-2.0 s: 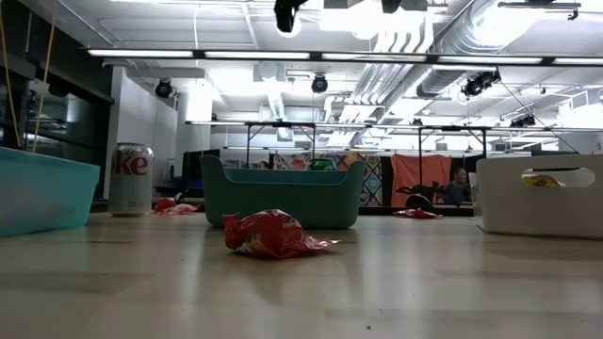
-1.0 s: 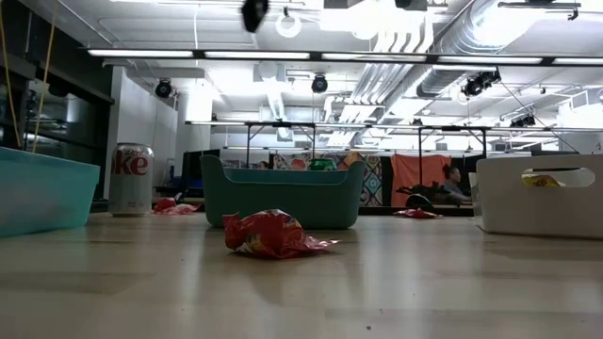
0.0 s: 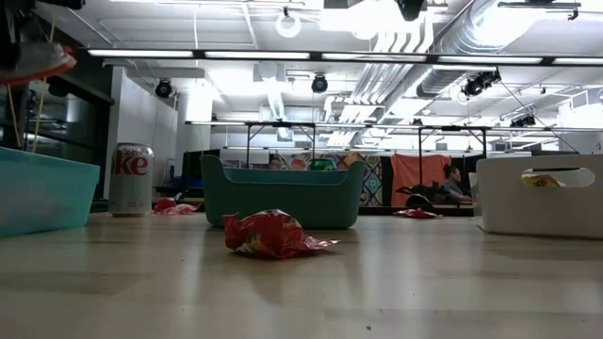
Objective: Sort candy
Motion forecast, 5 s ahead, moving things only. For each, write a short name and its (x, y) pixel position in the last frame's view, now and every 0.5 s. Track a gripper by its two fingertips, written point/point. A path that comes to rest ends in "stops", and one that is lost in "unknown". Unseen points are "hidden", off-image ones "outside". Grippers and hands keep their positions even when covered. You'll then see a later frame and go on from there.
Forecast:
robot's left gripper: (10, 72)/(7, 69) outside outside outside outside outside (87, 39)/(87, 38) (62, 117)/(66, 109) (139, 46)/(148, 17) (254, 17)/outside (279, 60)/(283, 29)
robot's right gripper: outside outside outside outside/(365, 22) outside/(365, 36) outside/(366, 37) outside/(366, 37) (363, 2)/(366, 42) outside/(362, 13) outside outside

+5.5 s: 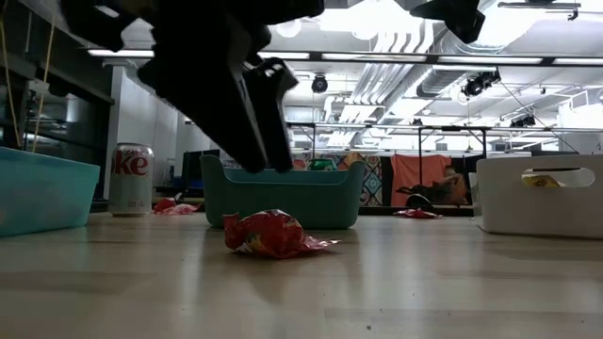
crumpled red candy bag: (273, 234) (278, 189) (286, 90) (283, 100) hidden hidden hidden hidden hidden hidden hidden
small red candy packet: (166, 205) (166, 205) (166, 205) (166, 205) (166, 205) (166, 205) (166, 205) (166, 205) (172, 196) (209, 144) (285, 64)
robot's left gripper: (290, 169)/(269, 168) (303, 243)/(284, 255) (295, 124)/(295, 123) (290, 88)/(290, 88) (293, 102)/(299, 91) (247, 83)/(261, 78) (182, 143)/(199, 144) (166, 194)/(182, 198) (164, 206)/(166, 206) (200, 139)/(200, 139) (290, 71)/(290, 71)
robot's right gripper: outside/(411, 14) outside/(414, 22) outside/(416, 29) outside/(414, 34) outside/(412, 33) outside/(409, 29) outside/(405, 29) (391, 16)/(404, 46) (398, 33)/(411, 60) (399, 35)/(410, 62) (393, 30)/(404, 56)

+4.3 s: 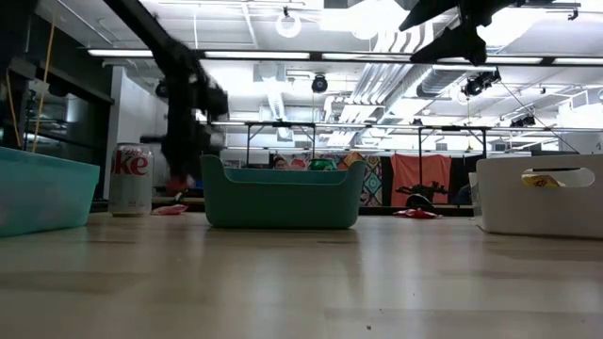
small red candy packet: (178, 186) (247, 100) (313, 35) (314, 19) (290, 18) hidden hidden hidden hidden hidden hidden
robot's left gripper: (176, 186)/(176, 186) (246, 106)/(246, 106) (318, 26)/(318, 26) (315, 15)/(315, 15) (287, 28)/(287, 28) (281, 122)/(284, 117) (298, 11)/outside outside (281, 5)/outside stops
robot's right gripper: (399, 32)/(411, 60) (396, 37)/(409, 63) outside/(389, 22) outside/(385, 3) outside outside outside outside outside outside outside

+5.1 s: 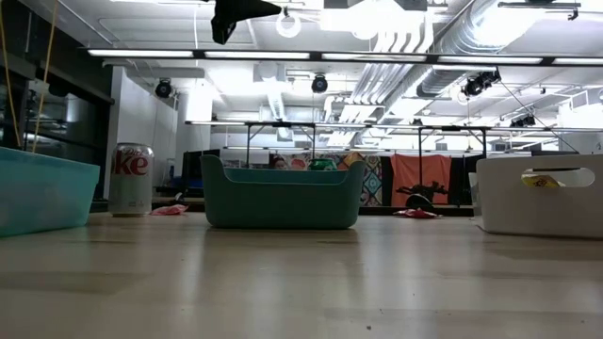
red candy packet: hidden hidden hidden hidden hidden hidden hidden (279, 48) (291, 144) hidden hidden
robot's left gripper: (281, 9)/outside (280, 12)/outside (278, 16)/outside (261, 3)/outside (260, 2)/outside outside outside outside outside outside outside
robot's right gripper: outside outside outside outside outside (406, 15)/(406, 15) outside (293, 16)/(293, 16) (289, 109)/(290, 111) (296, 44)/(307, 69) outside

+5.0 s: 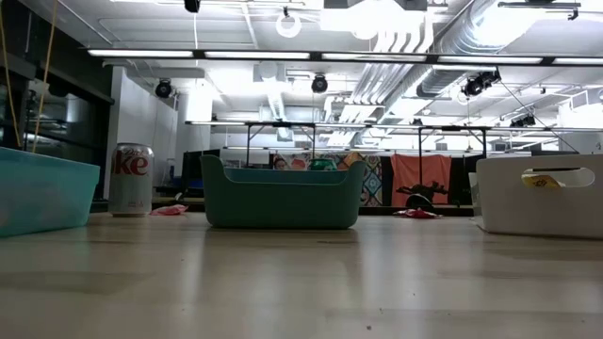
red candy packet: hidden hidden hidden hidden hidden hidden hidden (290, 26) (299, 71) hidden hidden
robot's left gripper: outside outside outside outside outside outside outside (288, 7)/(288, 7) (293, 68)/(294, 67) (287, 68)/(294, 47) outside
robot's right gripper: outside outside outside outside/(352, 19) outside/(353, 20) outside/(352, 15) outside outside outside outside outside

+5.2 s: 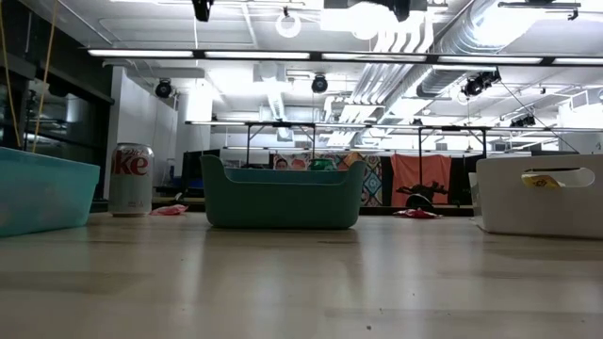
flat red candy packet: (417, 214) (417, 214) (417, 214) (413, 191) (396, 134) (345, 2) hidden hidden hidden (329, 150) hidden
robot's left gripper: outside outside (251, 14)/outside (250, 19)/outside outside outside outside outside outside outside outside
robot's right gripper: outside (361, 123)/(381, 128) (404, 205)/(426, 201) (423, 222)/(430, 221) (392, 139)/(393, 139) (344, 1)/(344, 2) outside (307, 45)/(307, 46) (288, 110)/(300, 127) (320, 137)/(330, 149) (327, 91)/(337, 106)

